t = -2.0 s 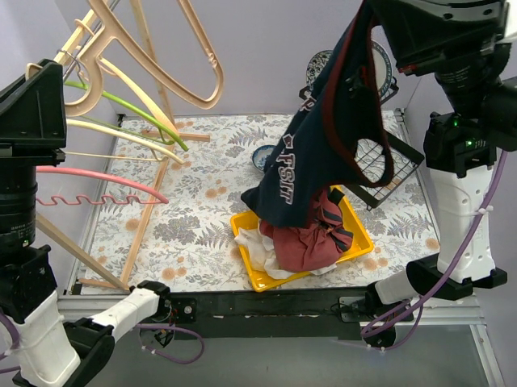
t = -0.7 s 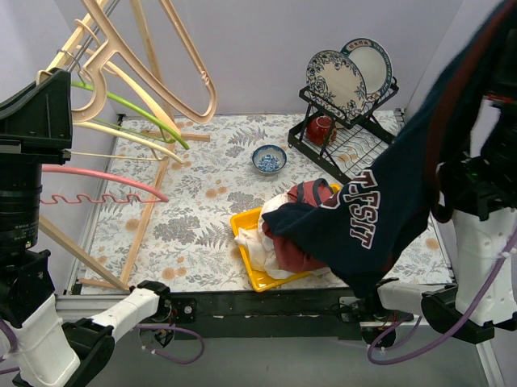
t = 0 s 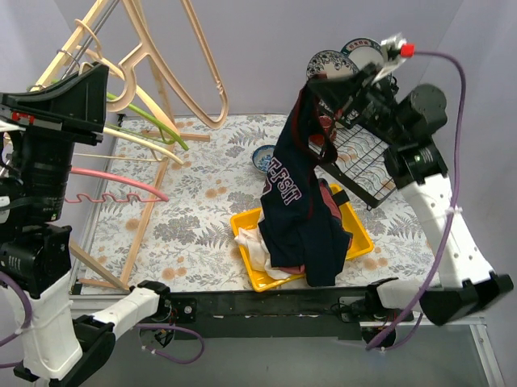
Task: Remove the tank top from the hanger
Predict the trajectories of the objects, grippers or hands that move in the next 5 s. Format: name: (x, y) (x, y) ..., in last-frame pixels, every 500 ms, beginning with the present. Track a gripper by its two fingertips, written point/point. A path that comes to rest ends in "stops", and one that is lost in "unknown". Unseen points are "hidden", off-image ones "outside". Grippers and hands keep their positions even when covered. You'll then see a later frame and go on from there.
navy tank top with maroon trim: (302, 193) (304, 223) (303, 225) (303, 226) (303, 227) (303, 229) (301, 234) stops
beige plastic hanger: (160, 38) (171, 42) (174, 43) (176, 44) (178, 44) (183, 46) (196, 51) (201, 56) (205, 62) (211, 67) (200, 82)
robot's left gripper: (100, 59)/(101, 59) (118, 62)/(118, 62) (116, 66)/(117, 66) (119, 66)/(119, 66) (119, 63)/(120, 63) (124, 65)/(124, 65) (149, 61)/(150, 61) (146, 70)/(146, 70) (147, 73)/(147, 72) (149, 75)/(149, 74) (150, 81)/(150, 80)
robot's right gripper: (311, 82)/(311, 82) (321, 184)/(321, 184) (319, 227)/(320, 227) (303, 243)/(318, 241) (306, 201)/(328, 196) (283, 208)/(300, 203) (277, 217)/(297, 208) (264, 177)/(285, 154) (235, 191)/(253, 164) (247, 168)/(258, 156) (263, 156)/(263, 155)

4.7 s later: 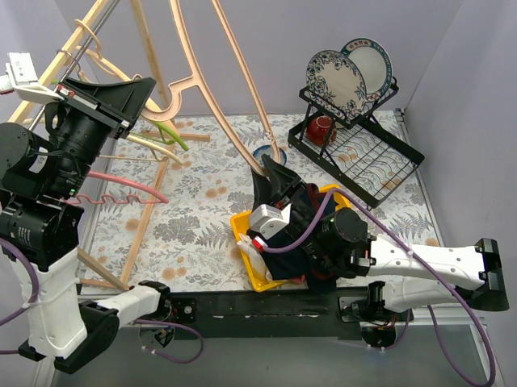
beige plastic hanger: (214, 70) (188, 93) (191, 57) (169, 68) (150, 65) (136, 55) (123, 56) (119, 55) (118, 54) (117, 53) (113, 54)
robot's left gripper: (151, 77)/(151, 77) (145, 85)/(148, 79) (91, 88)/(102, 92) (59, 91)/(80, 101) (72, 90)/(96, 94) (61, 87)/(85, 93) (55, 92)/(79, 99) (59, 92)/(84, 99) (59, 91)/(85, 97) (69, 90)/(96, 94) (73, 88)/(100, 92)
robot's right gripper: (251, 166)/(261, 156) (259, 155)/(260, 154) (271, 103)/(272, 102) (227, 105)/(227, 104) (211, 95)/(212, 94) (196, 88)/(197, 87) (183, 95)/(183, 94) (180, 95)/(180, 94) (179, 90)/(180, 89) (177, 96)/(178, 95) (175, 96)/(176, 95)

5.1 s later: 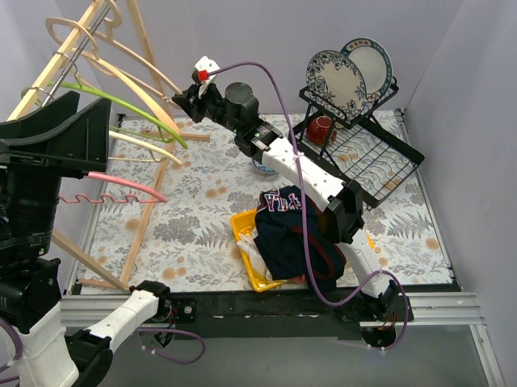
beige plastic hanger: (112, 55) (109, 60) (112, 65) (112, 64) (110, 59) (120, 59) (111, 60) (112, 64) stops
robot's left gripper: (75, 88)/(103, 91) (64, 84)/(94, 86) (62, 84)/(93, 85) (70, 84)/(100, 84) (74, 84)/(103, 84) (73, 84)/(103, 84) (74, 84)/(103, 83) (72, 84)/(103, 84) (68, 85)/(100, 85) (104, 84)/(139, 88) (193, 144)/(211, 158)
robot's right gripper: (173, 98)/(173, 97) (174, 100)/(175, 98) (183, 100)/(184, 99) (183, 99)/(184, 97) (180, 90)/(181, 89) (185, 93)/(186, 92) (174, 99)/(175, 98) (172, 101)/(178, 94) (166, 113)/(186, 91) (225, 124)/(250, 101) (307, 162)/(334, 151)

